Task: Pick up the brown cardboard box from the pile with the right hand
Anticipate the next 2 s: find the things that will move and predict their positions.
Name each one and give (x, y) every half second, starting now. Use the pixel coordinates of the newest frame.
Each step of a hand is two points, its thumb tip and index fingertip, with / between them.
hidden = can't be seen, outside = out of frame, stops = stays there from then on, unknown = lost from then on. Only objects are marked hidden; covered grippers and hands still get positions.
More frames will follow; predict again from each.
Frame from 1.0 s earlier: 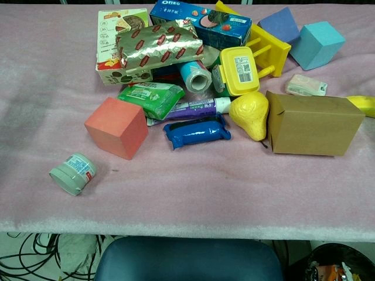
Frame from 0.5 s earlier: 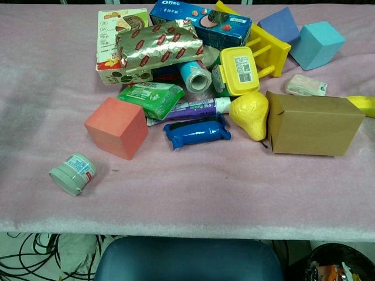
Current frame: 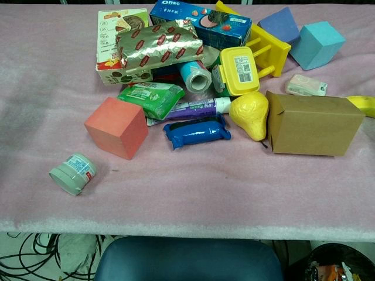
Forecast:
brown cardboard box: (313, 123) (313, 123) (313, 123) (311, 123) (317, 92)
right robot hand: outside (374, 126)/(370, 46) (330, 137)/(307, 62) (303, 144)/(276, 81) (305, 119)/(281, 49)

